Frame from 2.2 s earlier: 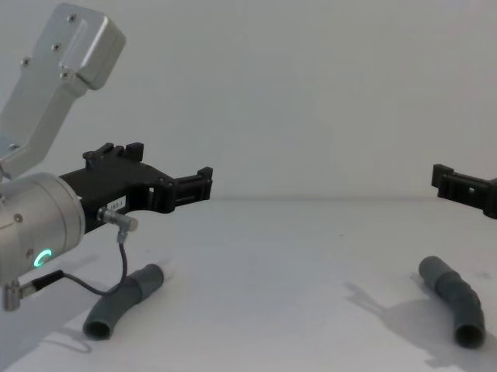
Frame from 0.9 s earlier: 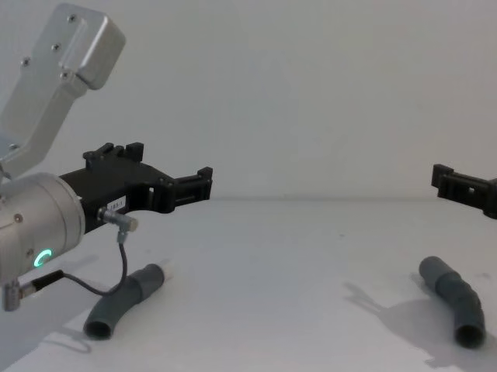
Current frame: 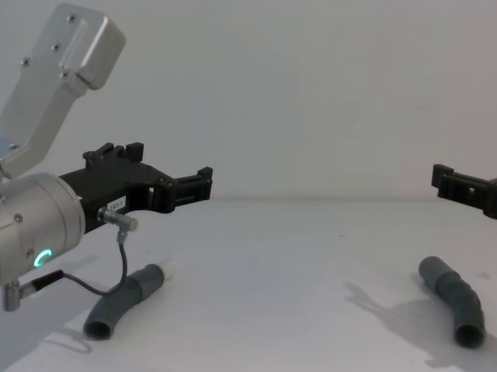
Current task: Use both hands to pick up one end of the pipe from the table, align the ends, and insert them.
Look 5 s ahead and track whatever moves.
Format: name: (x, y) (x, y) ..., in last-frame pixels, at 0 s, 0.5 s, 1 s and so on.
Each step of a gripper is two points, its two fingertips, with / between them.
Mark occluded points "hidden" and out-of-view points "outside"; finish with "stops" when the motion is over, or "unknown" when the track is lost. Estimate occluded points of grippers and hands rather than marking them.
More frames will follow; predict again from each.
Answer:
robot's left gripper: (145, 147)/(209, 173) (144, 152)/(209, 177) (120, 183)/(189, 201) (91, 210)/(163, 228) (75, 227)/(149, 242) (69, 257)/(145, 271) (60, 275)/(138, 286) (53, 267)/(130, 275) (60, 272)/(135, 277) (64, 278)/(137, 285) (73, 277)/(141, 291)

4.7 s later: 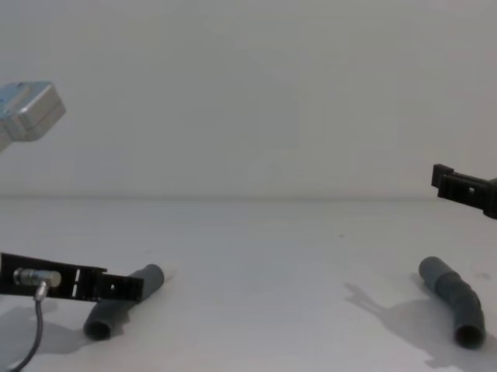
robot's left gripper: (69, 277)/(139, 287) (73, 279)/(141, 294) (76, 285)/(142, 301) (86, 288)/(150, 306) (93, 292)/(156, 310) (106, 297)/(148, 309) (117, 300)/(136, 306) stops
robot's right gripper: (432, 170)/outside (432, 170)/outside (432, 170)/outside (432, 170)/outside (432, 170)/outside (432, 170)/outside (432, 170)/outside (432, 170)/outside (430, 173)/outside (443, 183)/outside (469, 203)/outside

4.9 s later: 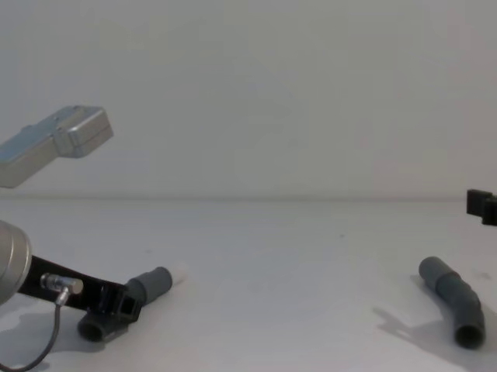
robot's right gripper: (465, 197)/outside (472, 240)/outside (460, 279)/outside (451, 282)/outside (444, 294)/outside (431, 294)/outside (423, 297)/(493, 279) (422, 305)/(493, 290) (428, 311)/outside (438, 313)/outside (456, 314)/(483, 312)

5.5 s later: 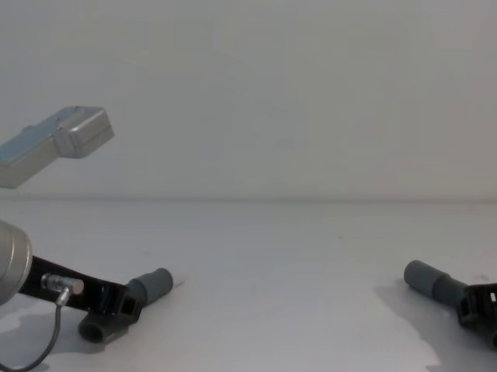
gray hose with white connector: (130, 300) (130, 299) (130, 297) (134, 267) (134, 213) (149, 186) (164, 180) (179, 181) (193, 187) (201, 193) (203, 195)
gray corrugated hose: (460, 301) (453, 299) (440, 266) (429, 215) (424, 211) (421, 216) (416, 225) (410, 234) (406, 240) (403, 238) (401, 234)
robot's left gripper: (117, 300)/(137, 306) (117, 300)/(137, 306) (117, 297)/(137, 303) (126, 269)/(143, 277) (123, 215)/(136, 226) (133, 185)/(143, 197) (150, 179)/(157, 192) (166, 183)/(171, 196) (180, 187)/(183, 201) (190, 195)/(191, 209) (189, 199)/(190, 213)
robot's right gripper: (460, 314)/(479, 313) (458, 314)/(476, 313) (437, 277)/(454, 277) (425, 227)/(440, 227) (423, 224)/(436, 223) (423, 233)/(434, 229) (422, 244)/(431, 236) (420, 259)/(427, 247) (416, 265)/(423, 253) (413, 261)/(420, 248) (409, 255)/(417, 242)

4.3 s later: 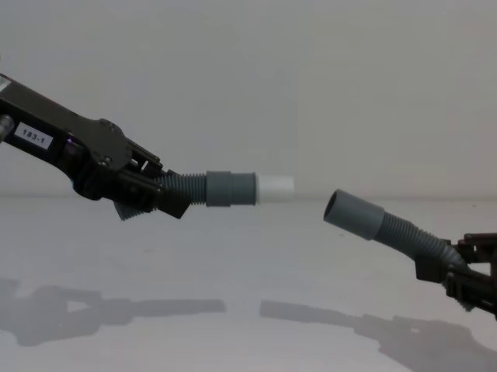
gray hose with white connector: (200, 191) (202, 194) (204, 197) (207, 195) (212, 190) (217, 184) (224, 179) (230, 180) (237, 180) (240, 179) (241, 180)
gray corrugated hose: (404, 239) (402, 236) (399, 232) stops
robot's left gripper: (186, 191)/(188, 205) (191, 198)/(192, 212) (188, 200)/(189, 213) (199, 195)/(200, 209) (204, 189)/(203, 203) (203, 184)/(202, 198) (209, 178)/(208, 192) (215, 178)/(214, 192) (221, 178)/(220, 192) (227, 180)/(225, 193) (228, 181)/(226, 194)
robot's right gripper: (414, 263)/(422, 250) (410, 256)/(418, 244) (409, 253)/(416, 241) stops

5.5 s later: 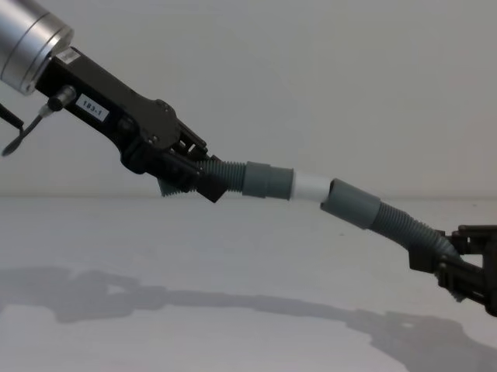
gray hose with white connector: (242, 180) (242, 182) (241, 184) (242, 184) (247, 175) (252, 167) (245, 168) (238, 169) (231, 169) (233, 170) (238, 171)
robot's left gripper: (227, 178)/(225, 192) (230, 178)/(228, 191) (231, 184)/(229, 197) (223, 184)/(221, 197) (232, 171)/(229, 184) (240, 165)/(237, 178) (233, 165)/(230, 179) (222, 167)/(219, 180) (215, 166)/(213, 180) (217, 167)/(214, 181) (222, 168)/(220, 182)
robot's right gripper: (408, 252)/(416, 239) (408, 252)/(416, 239) (408, 252)/(416, 239) (408, 252)/(416, 239) (408, 252)/(416, 239) (408, 252)/(416, 239) (408, 252)/(416, 239) (407, 252)/(415, 240) (405, 254)/(413, 242) (402, 257)/(409, 245) (399, 256)/(407, 244)

